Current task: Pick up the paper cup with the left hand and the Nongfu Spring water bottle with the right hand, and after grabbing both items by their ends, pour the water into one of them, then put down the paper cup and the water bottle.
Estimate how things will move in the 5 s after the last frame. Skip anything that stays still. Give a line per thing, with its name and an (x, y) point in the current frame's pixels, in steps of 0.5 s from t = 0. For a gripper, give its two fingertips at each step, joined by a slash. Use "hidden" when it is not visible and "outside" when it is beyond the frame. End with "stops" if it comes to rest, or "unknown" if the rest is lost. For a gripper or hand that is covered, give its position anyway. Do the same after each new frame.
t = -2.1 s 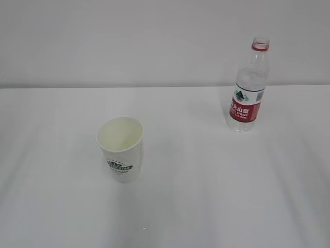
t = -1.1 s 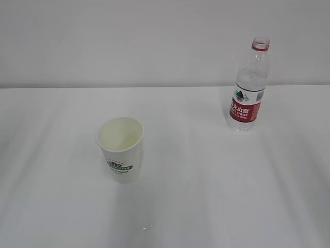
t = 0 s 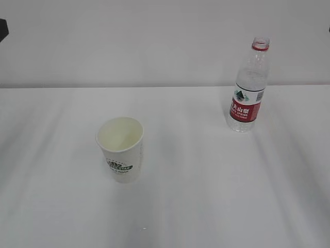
robot's left gripper: outside/(5, 24) outside/(32, 52) (21, 79)/(49, 86) (41, 104)/(66, 114) (84, 137)/(104, 149) (92, 153)/(115, 171) (91, 162)/(115, 182) (97, 168)/(120, 186) (104, 161)/(127, 179) (113, 156)/(135, 173) (117, 150)/(139, 166)
robot's right gripper: outside (303, 44)/outside (280, 68)/(312, 57) (272, 98)/(302, 87) (274, 119)/(303, 108) (272, 125)/(301, 114) (264, 130)/(292, 118) (264, 128)/(291, 117) (263, 136)/(290, 125) (260, 141)/(286, 130) (256, 152)/(282, 142)

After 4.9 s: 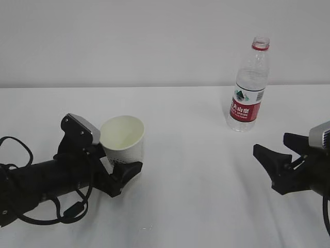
white paper cup: (123, 147) (122, 146) (114, 145) (100, 132) (94, 123) (93, 125) (93, 128) stops
clear water bottle with red label: (249, 87) (249, 87) (249, 87) (249, 87) (249, 87) (249, 87) (249, 87) (249, 87) (250, 86) (247, 82) (247, 81)
robot's left gripper: (117, 150)/(138, 167) (119, 149)/(138, 162) (111, 150)/(130, 164) (101, 137)/(121, 153) (93, 127)/(114, 143) (93, 127)/(114, 144) (92, 131)/(113, 148) stops
robot's right gripper: (257, 150)/(282, 140) (258, 151)/(284, 141) (262, 149)/(289, 140) (265, 147)/(293, 139) (265, 135)/(293, 126) (257, 119)/(284, 110) (246, 127)/(270, 119) (240, 125)/(263, 117) (235, 119)/(257, 112) (232, 113)/(253, 107) (230, 104)/(255, 99)

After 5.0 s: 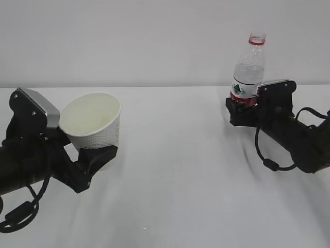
white paper cup: (93, 129) (93, 129) (94, 130) (100, 137) (107, 149) (114, 159) (131, 163) (163, 169) (178, 177) (198, 165) (196, 164)
clear water bottle with red label: (247, 81) (248, 80) (248, 81) (249, 81) (259, 72) (269, 70) (274, 69) (270, 70) (265, 74) (240, 85) (241, 78)
robot's left gripper: (92, 132)/(113, 149) (92, 132)/(113, 149) (93, 133)/(113, 150) (99, 139)/(119, 157) (109, 152)/(125, 174) (121, 157)/(134, 183) (127, 163)/(138, 192) (166, 168)/(177, 204) (180, 177)/(190, 213) (197, 165)/(209, 200) (193, 166)/(205, 200)
robot's right gripper: (230, 104)/(255, 99) (229, 94)/(253, 89) (229, 95)/(247, 90) (230, 98)/(249, 91) (238, 91)/(258, 82) (246, 95)/(267, 82) (248, 98)/(269, 81) (242, 106)/(261, 86) (239, 112)/(256, 90) (219, 122)/(233, 96) (219, 104)/(232, 74)

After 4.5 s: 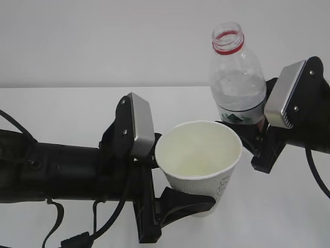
white paper cup: (199, 165) (196, 164) (193, 163) (191, 160) (190, 157) stops
clear water bottle with red label: (240, 85) (241, 78) (241, 71) (241, 70) (241, 71) (241, 71) (241, 68) (242, 67) (242, 65) stops
robot's left gripper: (197, 165)/(209, 200) (193, 167)/(206, 201) (189, 163)/(203, 195) (189, 163)/(203, 195) (188, 159)/(202, 189) stops
robot's right gripper: (219, 123)/(233, 96) (219, 104)/(232, 74) (226, 94)/(239, 63) (233, 86)/(246, 54) (234, 85)/(246, 53) (236, 83)/(246, 51) (239, 76)/(249, 44) (240, 69)/(250, 35) (240, 68)/(249, 34) (241, 62)/(251, 28) (241, 62)/(250, 28)

